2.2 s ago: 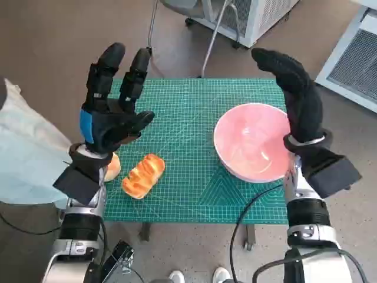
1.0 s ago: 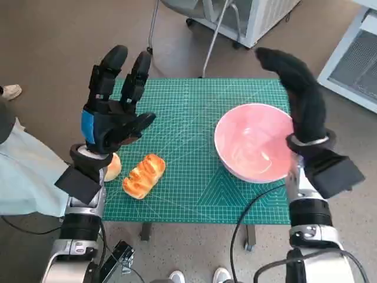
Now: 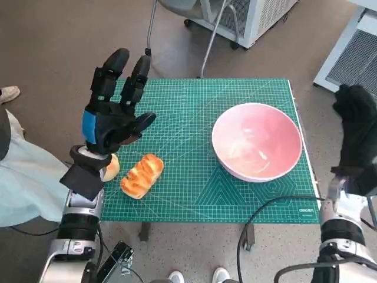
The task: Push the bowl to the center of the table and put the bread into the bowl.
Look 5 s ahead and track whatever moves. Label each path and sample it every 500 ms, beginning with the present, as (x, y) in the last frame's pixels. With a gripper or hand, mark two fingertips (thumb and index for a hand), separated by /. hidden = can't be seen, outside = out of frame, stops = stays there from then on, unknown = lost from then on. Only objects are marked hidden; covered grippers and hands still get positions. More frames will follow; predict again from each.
pink bowl: (259, 143) (249, 144) (240, 144) (230, 145) (221, 144) (213, 144) (208, 143) stops
left robot gripper: (154, 116)/(125, 50) (149, 117)/(118, 50) (144, 118)/(111, 50) (138, 120)/(104, 52) (134, 124)/(100, 58) (129, 128)/(96, 64) (131, 137)/(108, 76) (138, 157)/(136, 100) (140, 180)/(146, 125) (141, 189)/(146, 139) (142, 192)/(146, 145)
right gloved robot hand: (372, 103)/(355, 87) (350, 100)/(329, 88) (328, 97)/(303, 89) (310, 92)/(283, 87) (302, 81)/(274, 77) (295, 71)/(266, 67) (295, 60)/(255, 48) (304, 58)/(247, 31) (305, 67)/(247, 36) stops

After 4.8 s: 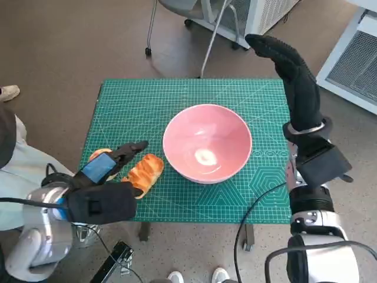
long ridged bread: (143, 176) (143, 176) (143, 176) (144, 173) (146, 171) (144, 165) (138, 154) (159, 124) (186, 90) (211, 101) (209, 124)
left robot gripper: (142, 192)/(147, 143) (143, 192)/(145, 147) (149, 188)/(149, 146) (153, 185)/(155, 148) (153, 184)/(159, 151) (148, 179)/(158, 150) (144, 169)/(151, 138) (163, 143)/(171, 109) (189, 112)/(198, 75) (211, 120)/(227, 91) (208, 139)/(225, 115)
right gloved robot hand: (304, 68)/(247, 38) (306, 68)/(249, 38) (307, 68)/(251, 37) (309, 69)/(255, 37) (311, 71)/(257, 39) (312, 72)/(259, 40) (312, 71)/(260, 39) (313, 72)/(260, 40) (313, 73)/(261, 41) (316, 74)/(264, 42) (323, 78)/(271, 45)

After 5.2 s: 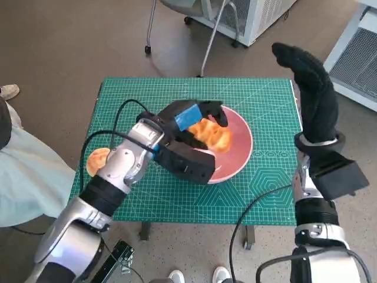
long ridged bread: (208, 133) (202, 141) (200, 151) (203, 147) stops
round bread bun: (104, 165) (104, 165) hidden (104, 165) (104, 165) (104, 165) (104, 163) (104, 162) (105, 155) (107, 146) (114, 137)
left robot gripper: (206, 147)/(225, 124) (199, 155)/(220, 114) (172, 164)/(203, 94) (118, 162)/(137, 75) (111, 171)/(125, 104) (105, 181)/(113, 132) (102, 181)/(109, 140) (100, 178)/(108, 144) (99, 168)/(110, 137) (98, 157)/(112, 127) (103, 144)/(120, 117)
right gloved robot hand: (325, 79)/(274, 46) (326, 77)/(275, 44) (320, 79)/(270, 46) (318, 79)/(266, 47) (314, 79)/(261, 47) (310, 79)/(257, 48) (313, 79)/(259, 47) (317, 78)/(264, 46) stops
human hand: outside outside outside outside outside outside outside (59, 106)/(61, 119) (74, 97)/(76, 108) (92, 86)/(95, 95) (104, 80)/(106, 88)

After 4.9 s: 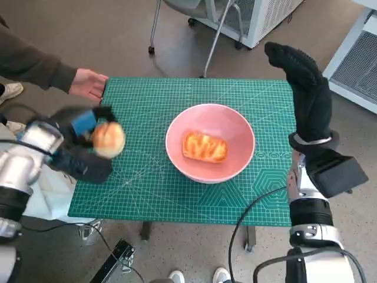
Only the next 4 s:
round bread bun: (108, 140) (139, 126) (171, 113) (192, 115) (198, 139) (204, 139) stops
left robot gripper: (97, 147)/(114, 120) (127, 133)/(148, 107) (157, 118)/(182, 94) (177, 118)/(204, 97) (184, 141)/(210, 123) (187, 140)/(218, 118) (184, 124)/(217, 94) (171, 112)/(179, 61) (158, 100)/(141, 28)
right gloved robot hand: (319, 78)/(266, 45) (318, 78)/(266, 46) (317, 78)/(265, 46) (320, 78)/(269, 46) (329, 80)/(279, 46) (329, 82)/(279, 48) (326, 81)/(277, 47) (321, 74)/(269, 42) (316, 67)/(261, 36)
human hand: (107, 77)/(110, 84) (92, 90)/(92, 101) (77, 102)/(74, 117) (68, 110)/(64, 127) outside outside outside outside outside

